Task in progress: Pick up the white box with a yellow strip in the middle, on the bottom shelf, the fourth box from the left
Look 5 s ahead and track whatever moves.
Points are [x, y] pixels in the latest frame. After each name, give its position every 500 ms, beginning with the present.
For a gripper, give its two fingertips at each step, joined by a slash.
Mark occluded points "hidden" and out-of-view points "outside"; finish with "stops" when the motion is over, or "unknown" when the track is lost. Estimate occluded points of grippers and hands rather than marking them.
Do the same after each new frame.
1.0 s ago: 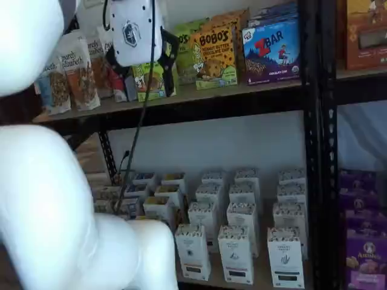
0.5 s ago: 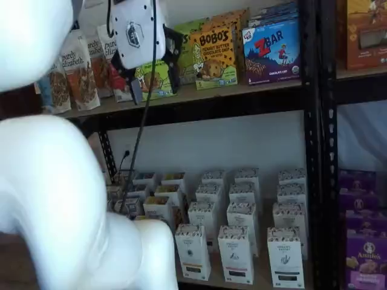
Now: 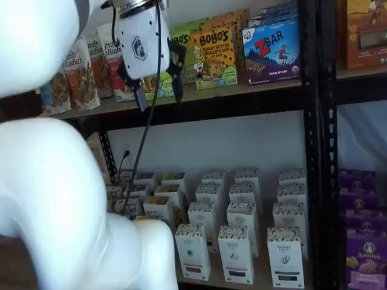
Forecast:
gripper: [144, 103]/[177, 95] [149, 118]/[181, 113] [149, 141]/[179, 140] [150, 161]/[179, 161] [153, 175]/[180, 175] [157, 185]/[183, 184] [161, 195]/[187, 195] [160, 205]/[185, 206] [159, 210]/[182, 212] [161, 215]/[184, 215] [164, 218]/[186, 218]

